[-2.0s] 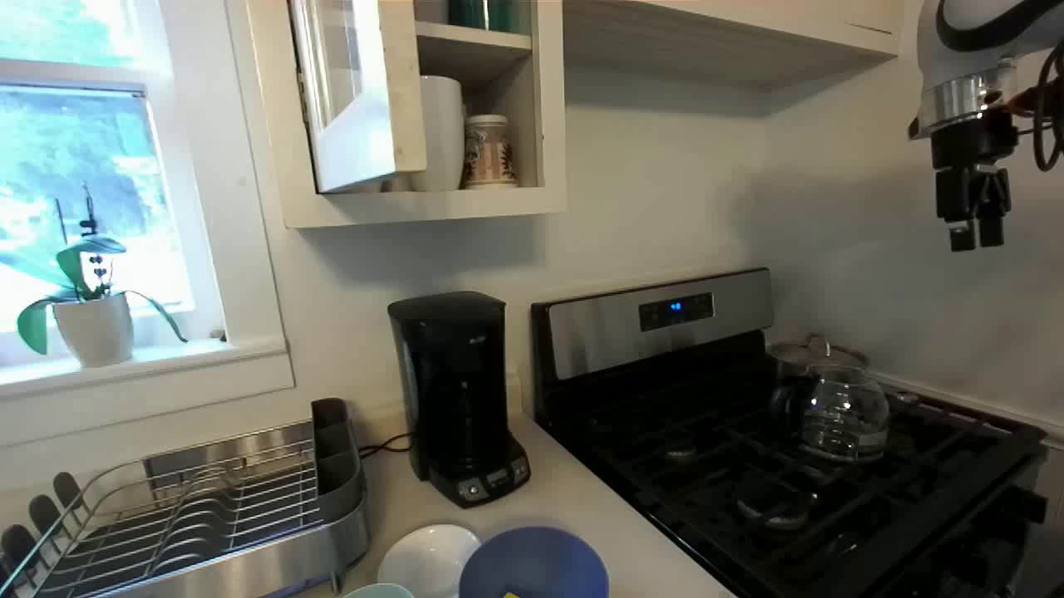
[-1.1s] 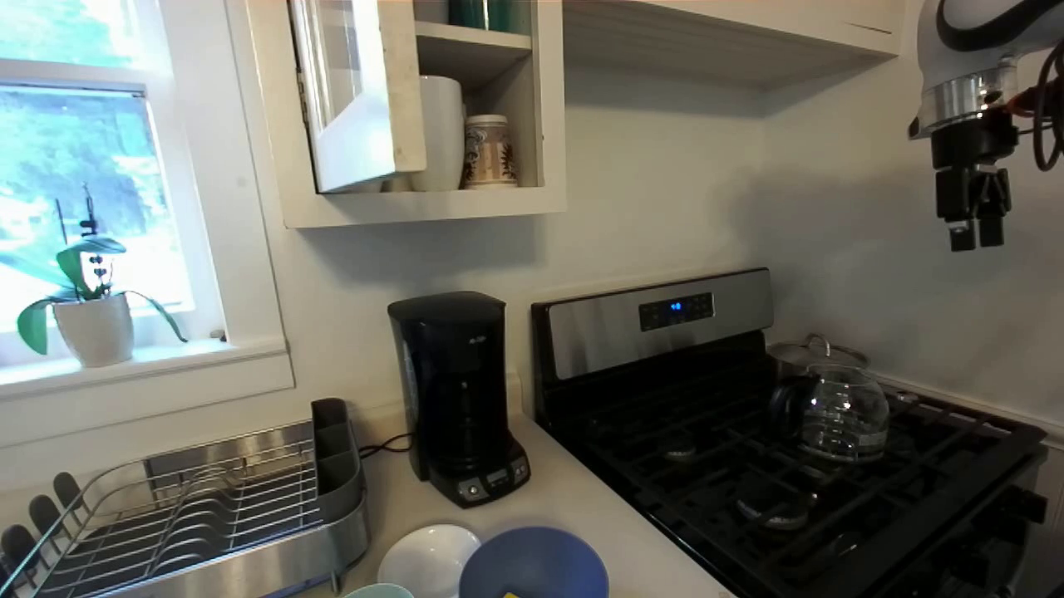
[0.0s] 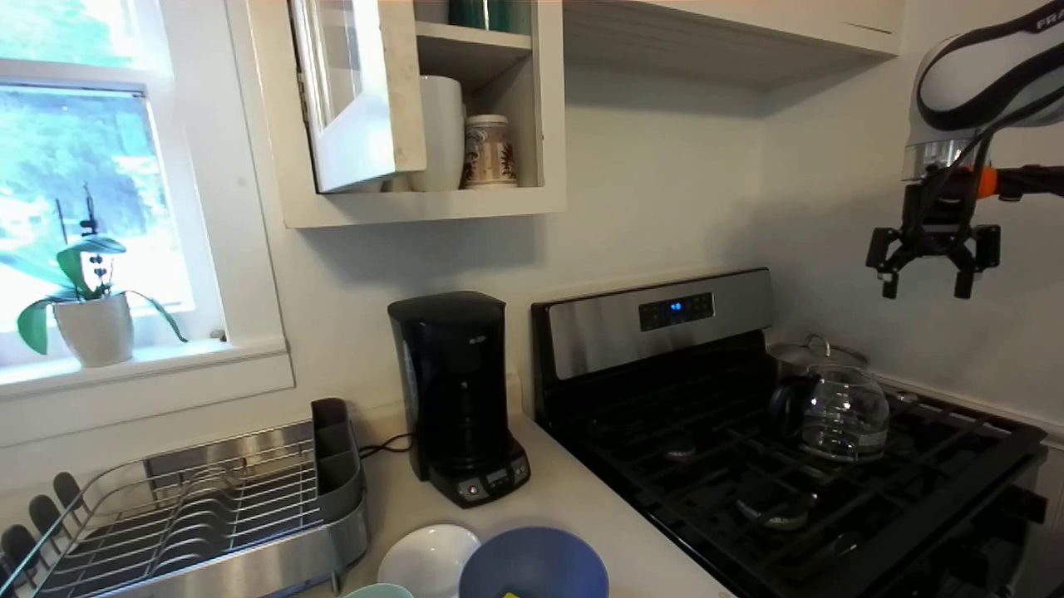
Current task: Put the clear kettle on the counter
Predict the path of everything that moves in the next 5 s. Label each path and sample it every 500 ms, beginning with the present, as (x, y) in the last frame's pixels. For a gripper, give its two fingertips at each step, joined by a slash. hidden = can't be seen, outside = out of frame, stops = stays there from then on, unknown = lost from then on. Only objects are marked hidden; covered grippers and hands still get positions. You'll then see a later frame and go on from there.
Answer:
gripper: (960, 297)/(893, 298) (942, 338)/(871, 332) (942, 345)/(870, 339) (940, 353)/(869, 346) (920, 373)/(853, 361) (904, 392)/(844, 377) (897, 410)/(848, 397) (892, 415)/(852, 404) (889, 412)/(854, 403) (896, 400)/(857, 392) (901, 386)/(865, 381)

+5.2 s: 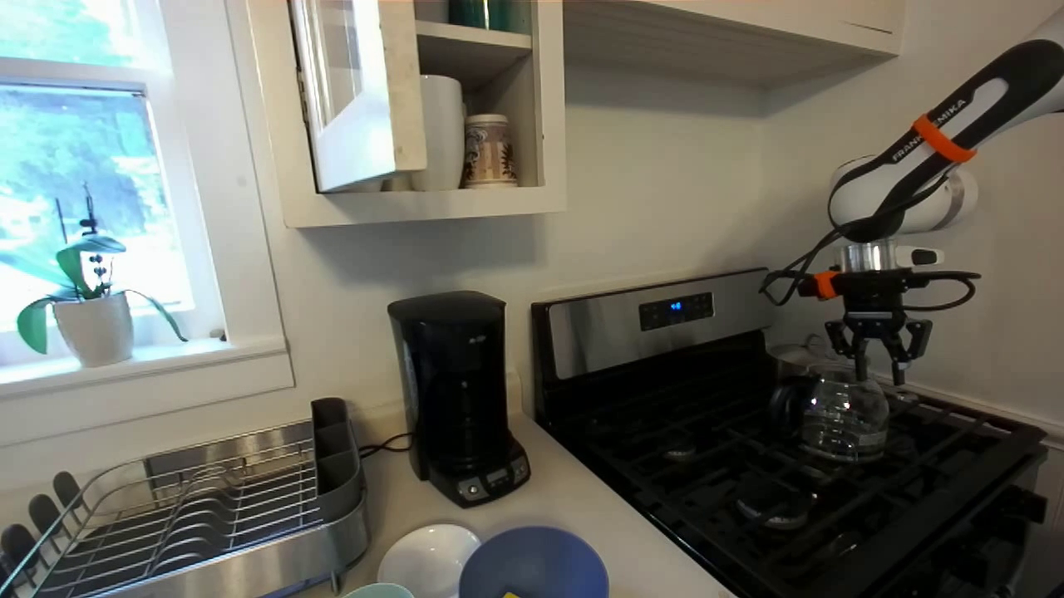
clear glass kettle with black handle: (835, 414) (835, 414) (835, 414) (832, 414) (827, 409) (809, 392) (778, 383) (766, 385) (703, 404) (616, 431) (572, 442)
gripper: (899, 384)/(864, 380) (887, 384)/(859, 382) (883, 392)/(866, 391) (878, 395)/(875, 395) (875, 393)/(871, 393) (857, 367)/(853, 368) (816, 349)/(812, 350) (814, 350)/(810, 351) (736, 372)/(733, 373) (640, 390)/(638, 392) (583, 395)/(581, 397)

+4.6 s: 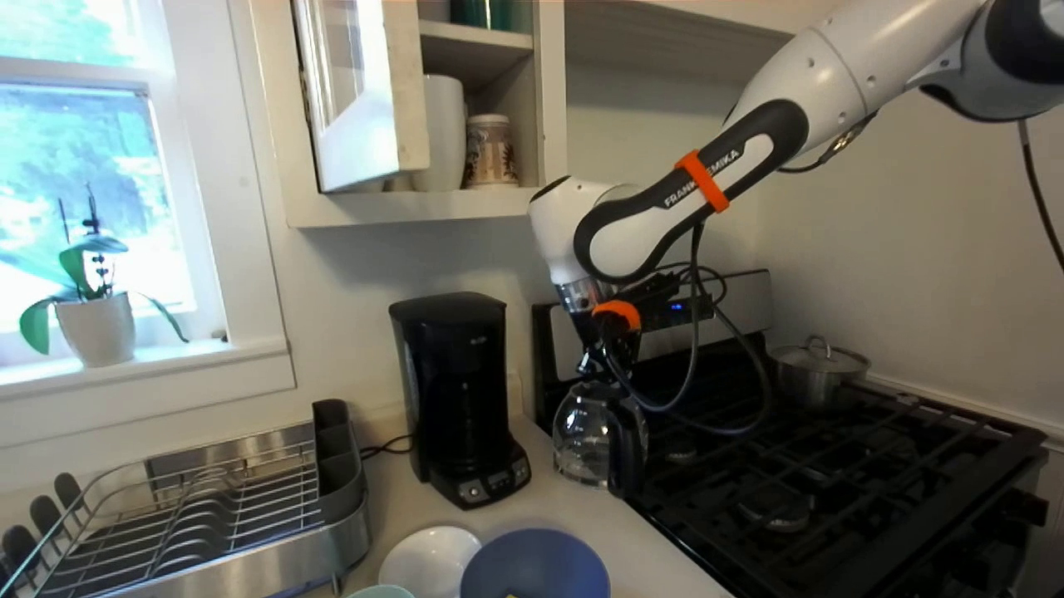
clear glass kettle with black handle: (598, 437) (566, 444) (543, 447) (545, 448) (551, 453) (560, 462) (567, 469) stops
gripper: (627, 390)/(625, 392) (577, 397)/(575, 398) (568, 396)/(566, 397) (569, 397)/(568, 399) (572, 400)/(570, 402) (578, 407)/(576, 409) (581, 417)/(579, 419) (573, 417)/(572, 419) (574, 408)/(567, 424) (573, 383)/(555, 420) (586, 361)/(563, 392)

